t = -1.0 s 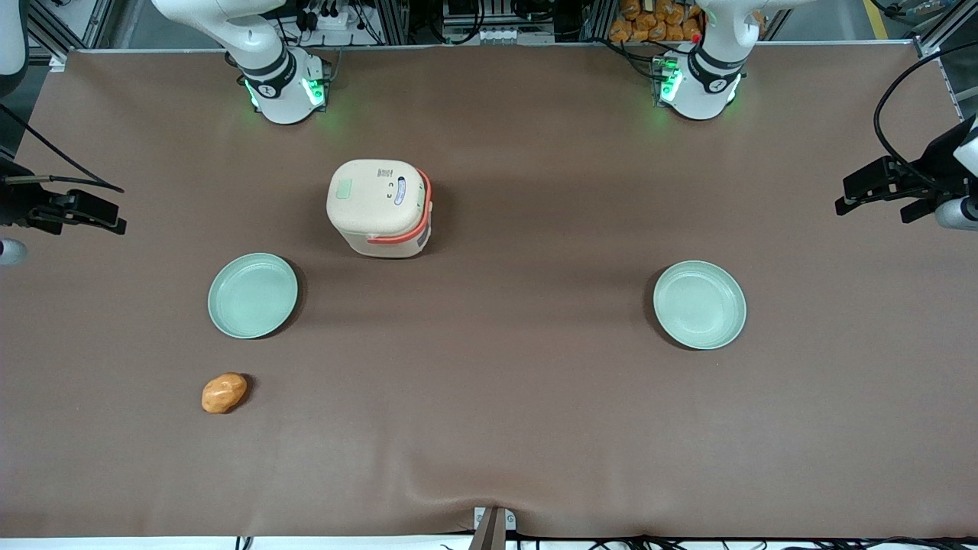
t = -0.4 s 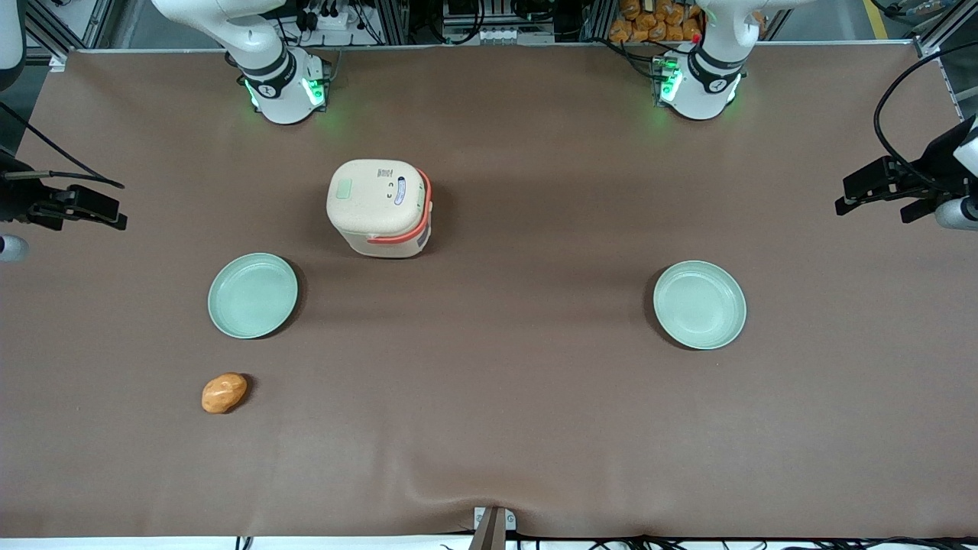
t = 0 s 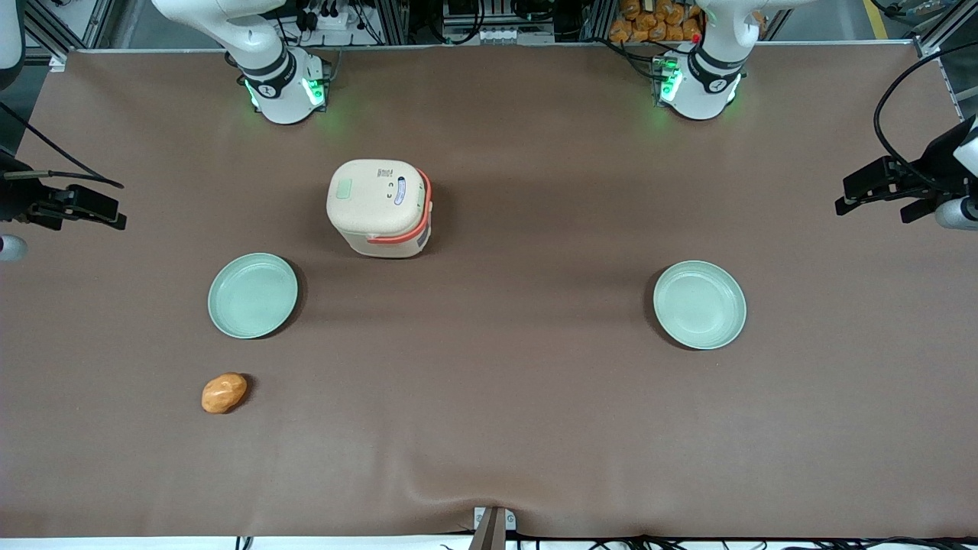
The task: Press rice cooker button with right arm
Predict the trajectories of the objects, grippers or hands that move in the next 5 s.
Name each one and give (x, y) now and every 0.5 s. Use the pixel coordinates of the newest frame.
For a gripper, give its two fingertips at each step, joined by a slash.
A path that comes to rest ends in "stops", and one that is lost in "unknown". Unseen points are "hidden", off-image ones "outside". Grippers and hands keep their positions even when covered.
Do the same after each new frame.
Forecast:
gripper: (64, 225)/(123, 224) (64, 225)/(123, 224) (89, 223)/(145, 222) (217, 187)/(241, 183) (275, 184)/(294, 181) (304, 186)/(318, 184) (321, 187)/(334, 184) (334, 184)/(342, 182) (336, 183)/(344, 181) stops

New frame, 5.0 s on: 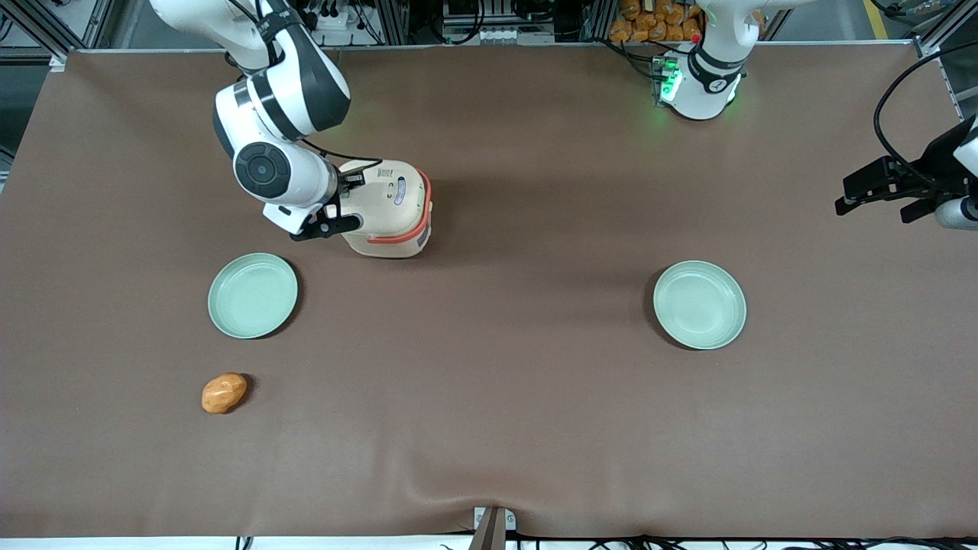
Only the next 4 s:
gripper: (342, 187)/(346, 186) (343, 188)/(346, 187) (339, 175)/(345, 174) (317, 145)/(342, 136) (242, 159)/(297, 146) (138, 178)/(202, 177) (74, 193)/(135, 196) stops

